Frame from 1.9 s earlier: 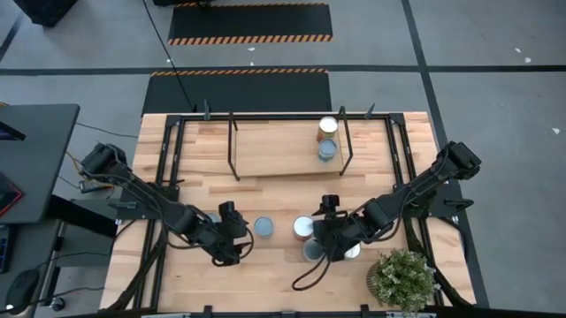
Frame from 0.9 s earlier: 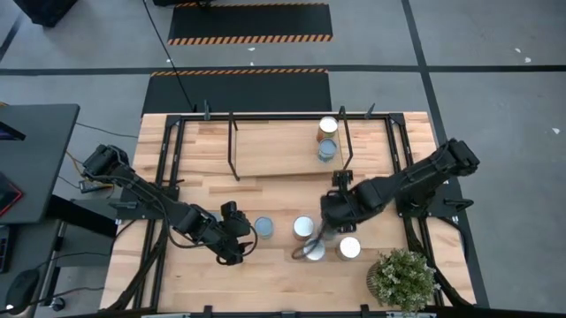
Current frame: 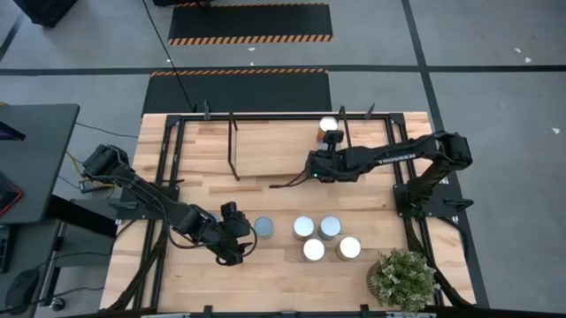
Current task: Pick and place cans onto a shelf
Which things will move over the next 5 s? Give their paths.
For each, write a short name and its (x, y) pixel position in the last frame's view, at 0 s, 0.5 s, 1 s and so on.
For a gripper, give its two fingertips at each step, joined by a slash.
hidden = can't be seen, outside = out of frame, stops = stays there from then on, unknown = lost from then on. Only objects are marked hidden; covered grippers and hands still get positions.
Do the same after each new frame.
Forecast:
robot's right gripper: (322, 157)/(325, 137) (323, 157)/(325, 138) (304, 204)/(305, 181) (320, 237)/(317, 213) (343, 249)/(340, 224) (357, 258)/(350, 233) (360, 260)/(352, 237) (351, 260)/(346, 237) (358, 245)/(354, 224) (339, 208)/(339, 187) (306, 183)/(311, 164)

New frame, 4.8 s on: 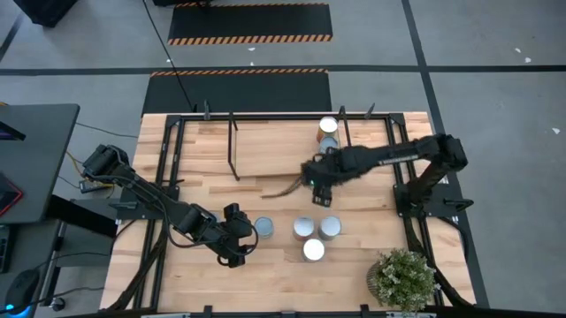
robot's right gripper: (317, 190)/(322, 171) (296, 162)/(302, 144) (299, 158)/(308, 140) (303, 144)/(312, 124) (298, 152)/(299, 130) (303, 144)/(302, 123) (302, 137)/(302, 116) (304, 159)/(305, 135) (304, 220)/(303, 195) (328, 236)/(322, 211) (347, 231)/(342, 207)

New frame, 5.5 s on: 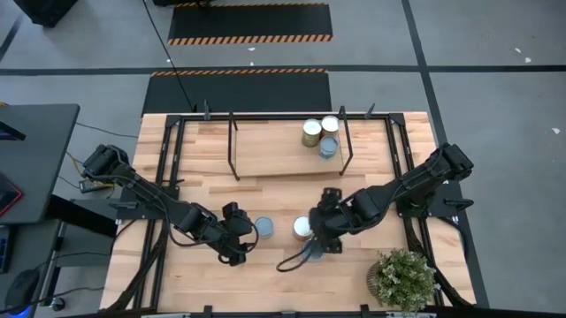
robot's right gripper: (319, 236)/(320, 210) (316, 263)/(311, 237) (323, 264)/(319, 238) (320, 266)/(316, 240) (315, 265)/(312, 241) (313, 263)/(309, 240) (307, 222)/(302, 199) (299, 175)/(299, 154) (306, 165)/(306, 147) (310, 158)/(312, 137) (310, 154)/(312, 133)

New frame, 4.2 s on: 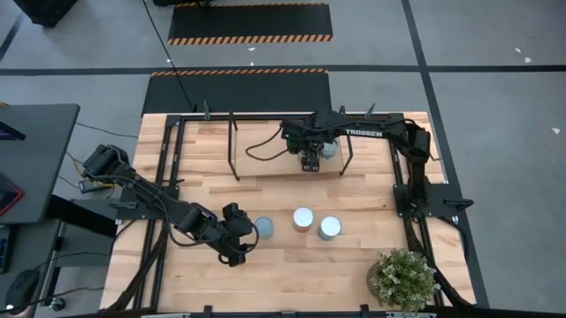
robot's right gripper: (307, 161)/(309, 141) (310, 154)/(312, 133) (307, 157)/(309, 135) (297, 204)/(293, 180) (300, 239)/(287, 218) (307, 229)/(294, 210) (306, 229)/(295, 208) (306, 225)/(295, 205) (312, 226)/(303, 205) (312, 217)/(307, 194) (303, 224)/(297, 202)

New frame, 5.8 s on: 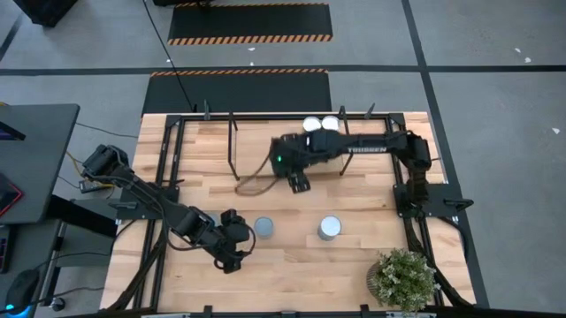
robot's right gripper: (288, 180)/(283, 160) (286, 170)/(283, 152) (286, 161)/(284, 142) (282, 158)/(285, 138) (281, 157)/(285, 139) (287, 157)/(280, 139) (286, 158)/(278, 138) (278, 157)/(283, 137) (280, 150)/(288, 129) (286, 149)/(295, 130) (288, 154)/(298, 135)

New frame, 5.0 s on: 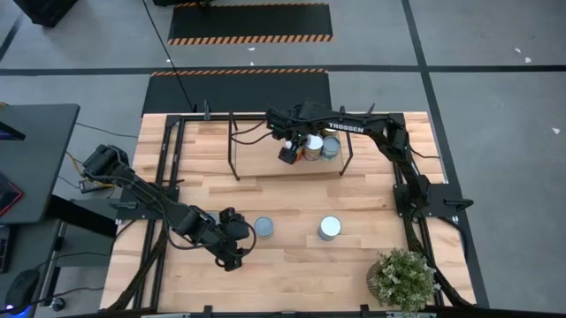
robot's right gripper: (288, 154)/(298, 135) (287, 156)/(290, 139) (291, 156)/(287, 138) (292, 158)/(289, 137) (295, 156)/(291, 134) (288, 170)/(286, 147) (299, 220)/(292, 197) (315, 239)/(309, 216) (329, 238)/(323, 216) (330, 229)/(324, 211) (299, 180)/(295, 160)

